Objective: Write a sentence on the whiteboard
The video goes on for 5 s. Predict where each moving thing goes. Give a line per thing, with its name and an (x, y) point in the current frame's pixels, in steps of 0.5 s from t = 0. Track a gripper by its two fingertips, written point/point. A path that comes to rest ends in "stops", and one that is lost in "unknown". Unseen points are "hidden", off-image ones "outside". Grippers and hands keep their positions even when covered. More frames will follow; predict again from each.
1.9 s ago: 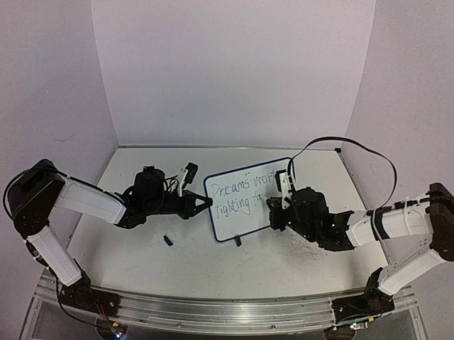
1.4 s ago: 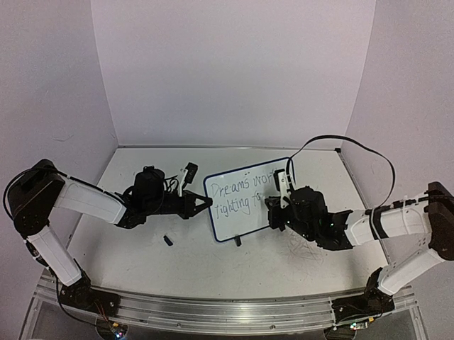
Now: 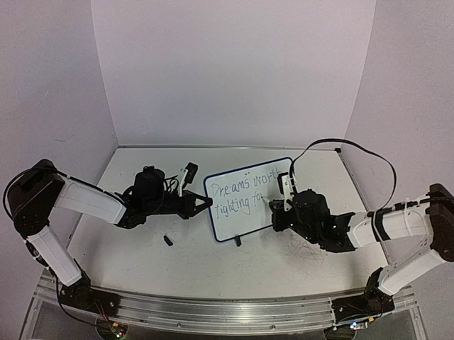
white marker pen: (275, 208) (275, 208) (275, 206) (277, 204) (280, 205) (279, 207) (285, 204) (300, 198) (295, 196) (292, 199) (292, 202)
left gripper: (212, 200)/(212, 203) (212, 200)/(212, 203) (212, 200)/(212, 203) (212, 200)/(212, 203) (212, 200)/(212, 203) (212, 200)/(212, 203) (212, 200)/(212, 203) (210, 196)/(210, 200) (185, 202)/(186, 205) (174, 221)/(170, 224) (173, 241)/(164, 244)
right gripper: (269, 205)/(271, 201) (269, 205)/(271, 201) (269, 204)/(271, 200) (270, 201)/(272, 198) (272, 202)/(275, 199) (272, 205)/(274, 201) (277, 202)/(280, 199) (293, 196)/(295, 193) (287, 195)/(289, 191) (284, 197)/(286, 194) (285, 201)/(287, 197)

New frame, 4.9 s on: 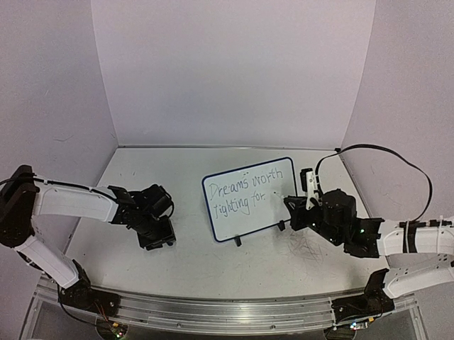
white marker pen: (291, 203) (295, 200) (289, 197) (277, 195) (265, 193) (241, 208) (231, 215) (229, 217) (226, 219) (223, 223) (218, 227)
dark blue marker cap: (168, 241) hidden hidden hidden (168, 211) (189, 219) (200, 224) (200, 226) (200, 229) (201, 232) (196, 236)
left gripper: (173, 242)/(164, 244) (172, 241)/(165, 243) (170, 234)/(166, 237) (168, 224)/(167, 227) (167, 214)/(168, 218) (186, 221)/(186, 225) (196, 225)/(195, 230) (196, 228)/(195, 232) (196, 230)/(195, 234) (197, 233)/(196, 237) (193, 237)/(191, 241)
right gripper: (284, 201)/(286, 198) (287, 199)/(289, 195) (282, 196)/(284, 193) (270, 194)/(272, 191) (258, 192)/(260, 188) (237, 209)/(238, 204) (228, 217)/(228, 212) (226, 218)/(227, 213) (223, 221)/(224, 216) (220, 225)/(221, 220) (210, 231)/(210, 226)

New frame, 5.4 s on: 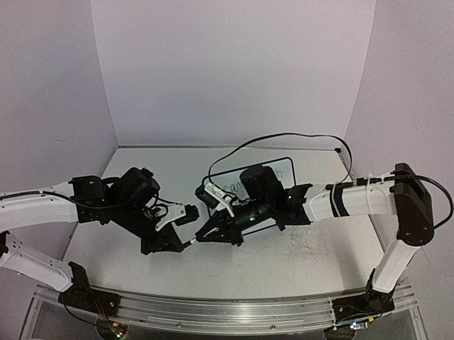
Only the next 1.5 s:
white marker pen: (206, 234) (224, 259) (235, 271) (235, 271)
dark blue marker cap: (186, 245) (207, 266) (214, 267) (214, 267)
left gripper: (183, 245)/(182, 250) (178, 198)/(189, 220) (157, 175)/(181, 186) (120, 106)/(133, 107)
right gripper: (196, 240)/(196, 235) (220, 262)/(220, 258) (236, 244)/(238, 237) (328, 157)/(329, 132)

